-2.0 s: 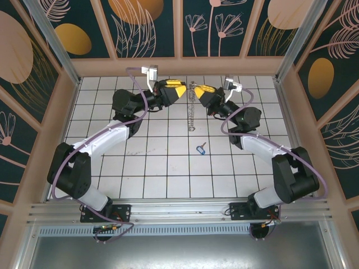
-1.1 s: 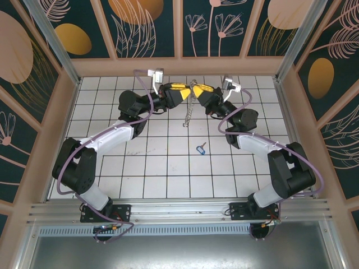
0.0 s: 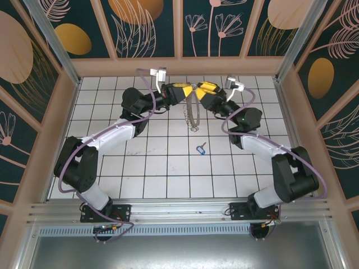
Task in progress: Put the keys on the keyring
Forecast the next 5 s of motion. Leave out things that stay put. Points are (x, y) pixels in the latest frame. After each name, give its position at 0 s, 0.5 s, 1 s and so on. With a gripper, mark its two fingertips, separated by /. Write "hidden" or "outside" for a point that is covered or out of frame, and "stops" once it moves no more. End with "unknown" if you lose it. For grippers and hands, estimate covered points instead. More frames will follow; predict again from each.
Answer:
large metal keyring with small rings: (192, 109) (194, 110) (192, 114) (192, 116) (192, 115) (184, 111) (181, 111) (182, 113) stops
robot's left gripper: (191, 87)/(191, 88) (193, 92)/(193, 92) (193, 100)/(193, 100) (193, 99)/(193, 99) (188, 100)/(188, 100) (181, 96)/(181, 96) (176, 95)/(176, 95) stops
robot's right gripper: (198, 88)/(199, 84) (204, 93)/(206, 88) (200, 102)/(201, 97) (197, 102)/(199, 96) (217, 103)/(222, 101) (208, 128)/(214, 131) (199, 144)/(205, 145) (196, 148)/(201, 149) (196, 150)/(201, 150) (203, 148)/(203, 148) (196, 140)/(196, 140)

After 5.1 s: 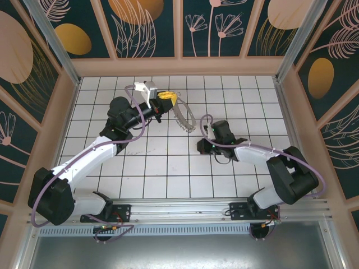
large metal keyring with small rings: (184, 113) (179, 111) (177, 110) (179, 111) (180, 111) (179, 110) (178, 114) (179, 116) (183, 118) (184, 121) (184, 122)
key with blue tag: hidden (205, 151) (205, 151) (204, 151) (204, 150) (206, 145) (208, 128) (207, 110) (201, 110) (194, 112) (191, 112)
robot's left gripper: (175, 95)/(175, 95) (175, 95)/(175, 95) (175, 95)/(175, 95) (175, 95)/(175, 95) (175, 95)/(175, 95) (175, 95)/(175, 95) (176, 96)/(176, 96) (178, 102)/(178, 102) (180, 104)/(180, 104) (181, 108)/(181, 108) (182, 108)/(182, 108)
robot's right gripper: (198, 146)/(198, 146) (207, 144)/(214, 145) (207, 145)/(212, 146) (204, 149)/(208, 150) (204, 147)/(204, 147) (205, 139)/(205, 139) (209, 121)/(209, 121) (208, 100)/(208, 100) (200, 102)/(200, 102) (192, 106)/(192, 106) (189, 108)/(189, 108)

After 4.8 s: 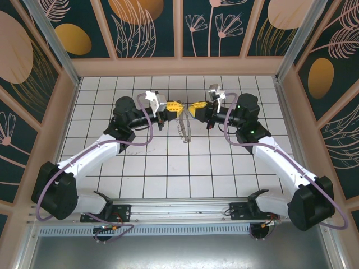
large metal keyring with small rings: (184, 122) (184, 122) (184, 122) (186, 120) (184, 120) (183, 121) (188, 122) (190, 123) (190, 123) (191, 123) (191, 118)
robot's left gripper: (182, 107)/(182, 107) (183, 109)/(183, 109) (184, 107)/(184, 107) (184, 107)/(184, 107) (183, 106)/(183, 107) (183, 105)/(183, 105) (187, 107)/(187, 107) (190, 106)/(190, 106) (191, 107)/(191, 107) (191, 106)/(191, 106) (189, 99)/(191, 105)
robot's right gripper: (190, 108)/(190, 108) (188, 108)/(188, 108) (188, 106)/(188, 106) (192, 103)/(192, 103) (191, 108)/(191, 107) (200, 110)/(202, 106) (201, 105)/(203, 100) (200, 106)/(202, 101) (196, 106)/(197, 102) (195, 105)/(195, 105) (197, 102)/(197, 102)

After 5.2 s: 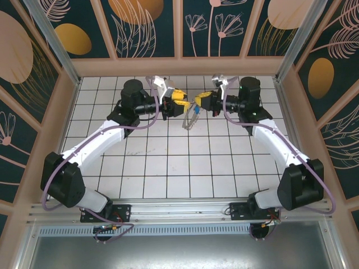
key with blue tag: (197, 109) (197, 107) (196, 109) (194, 110) (192, 111) (190, 111) (191, 108) stops
robot's right gripper: (196, 99)/(196, 98) (195, 96)/(195, 96) (194, 99)/(194, 99) (192, 100)/(192, 100) (190, 101)/(190, 101) (189, 99)/(189, 99) (203, 96)/(205, 93) (200, 103)/(201, 100) (194, 105)/(196, 101) (192, 101)/(193, 99) (191, 101)/(191, 101)

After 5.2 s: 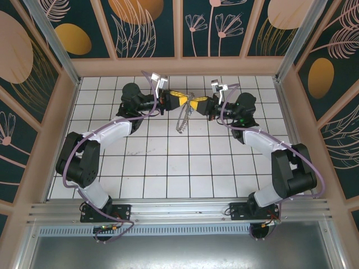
key with blue tag: (190, 109) (192, 104) (194, 101) (192, 103) (190, 107) (190, 105) (190, 105) (190, 106) (190, 106) (191, 107) (192, 108)
robot's left gripper: (186, 98)/(186, 98) (185, 97)/(185, 97) (185, 95)/(185, 95) (185, 95)/(185, 95) (185, 96)/(185, 96) (185, 96)/(185, 96) (185, 95)/(185, 95) (185, 95)/(185, 95) (185, 95)/(185, 95) (186, 95)/(186, 95) (182, 91)/(184, 93)
robot's right gripper: (191, 102)/(191, 102) (187, 104)/(188, 102) (194, 100)/(196, 96) (194, 93)/(195, 90) (190, 100)/(191, 99) (193, 100)/(194, 98) (193, 95)/(194, 93) (191, 96)/(191, 94) (190, 96)/(190, 95) (189, 94)/(189, 94) (195, 95)/(195, 95)

